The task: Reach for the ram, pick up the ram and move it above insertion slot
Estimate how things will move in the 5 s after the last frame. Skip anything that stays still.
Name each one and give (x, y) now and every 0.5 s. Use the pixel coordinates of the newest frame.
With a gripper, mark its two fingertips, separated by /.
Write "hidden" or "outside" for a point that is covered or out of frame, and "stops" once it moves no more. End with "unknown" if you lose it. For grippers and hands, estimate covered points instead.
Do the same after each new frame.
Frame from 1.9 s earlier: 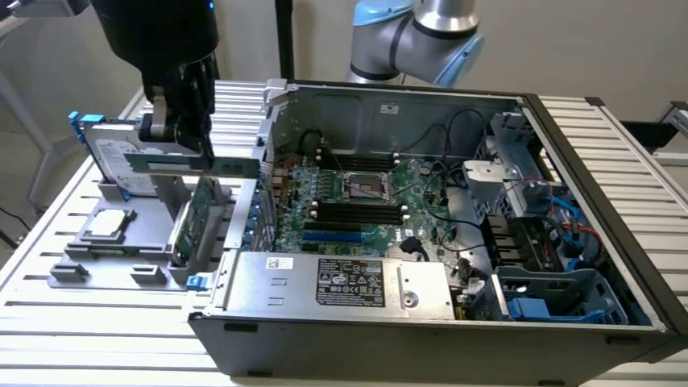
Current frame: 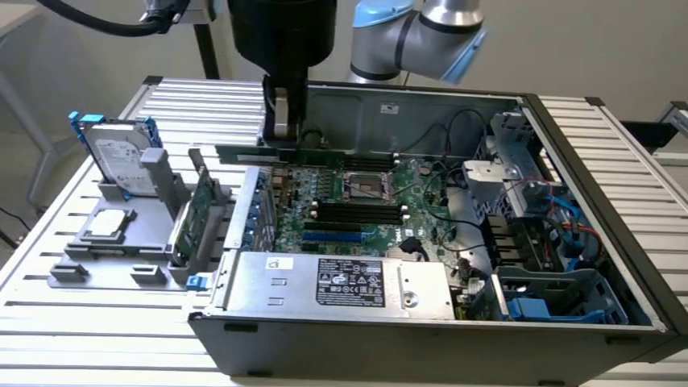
green RAM stick: (279, 157) (299, 155) (310, 150) (317, 143) (324, 136) (331, 130) (340, 127) (350, 126) (360, 127) stops
gripper: (295, 157)/(295, 160) (316, 156)/(316, 159) (328, 152)/(329, 154) (334, 145)/(334, 147) (338, 138)/(338, 140) (343, 132)/(344, 134) (350, 127)/(351, 129) (361, 126)/(362, 128) (372, 127)/(372, 129) (376, 129)/(376, 131) (377, 130)/(377, 132)

